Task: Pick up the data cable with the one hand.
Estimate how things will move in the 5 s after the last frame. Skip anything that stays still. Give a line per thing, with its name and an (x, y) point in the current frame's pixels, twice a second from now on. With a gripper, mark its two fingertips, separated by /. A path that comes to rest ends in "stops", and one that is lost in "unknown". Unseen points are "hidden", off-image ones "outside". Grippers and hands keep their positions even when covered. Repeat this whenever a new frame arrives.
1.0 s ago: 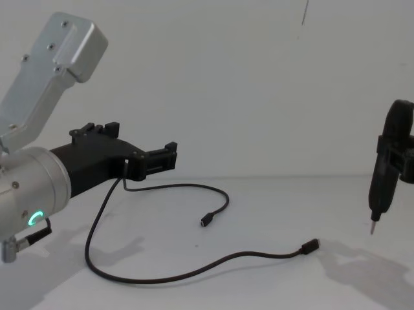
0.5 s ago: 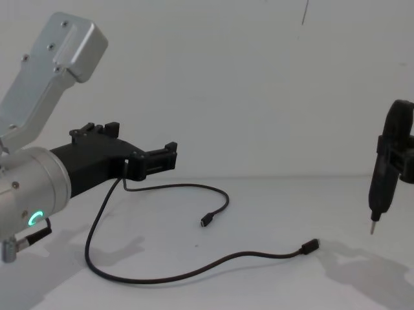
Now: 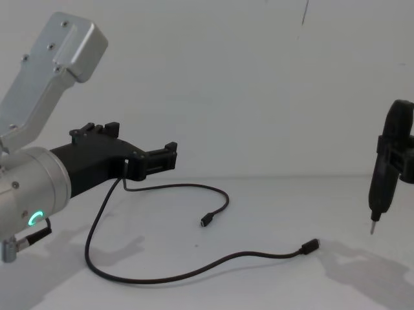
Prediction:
left gripper: (172, 154)/(113, 130) (176, 156)/(119, 131) (180, 159)/(124, 132) (186, 168)/(132, 138) (198, 205)/(153, 168) (211, 232)/(172, 191) (225, 245)/(189, 204) (239, 258)/(206, 218) (239, 266)/(205, 226) (235, 270)/(206, 236) (226, 266)/(210, 246)

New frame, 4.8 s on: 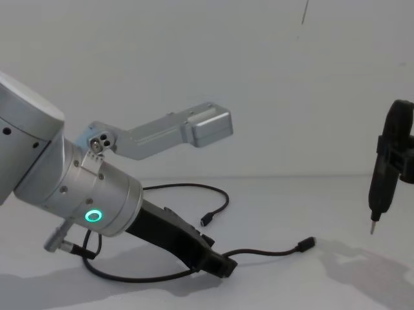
black data cable: (178, 236) (171, 234) (171, 228) (169, 218) (167, 211) (165, 208) (164, 205) stops
black voltage tester pen: (389, 161) (389, 161) (398, 150) (407, 124) (398, 110) (378, 107) (359, 105) (348, 107) (343, 111) (345, 112) (347, 116)
left gripper: (230, 268)/(210, 243) (221, 262)/(211, 249) (219, 249)/(214, 242) (206, 229)/(202, 222) (193, 219)/(189, 211) (185, 215)/(181, 208) (177, 211)/(174, 204) (174, 210)/(171, 202) stops
right gripper: (384, 148)/(395, 142) (385, 148)/(395, 142) (393, 137)/(404, 132) outside outside outside (358, 83)/(365, 86) (355, 86)/(363, 89) (350, 91)/(358, 93) (352, 92)/(360, 94) (355, 96)/(362, 98)

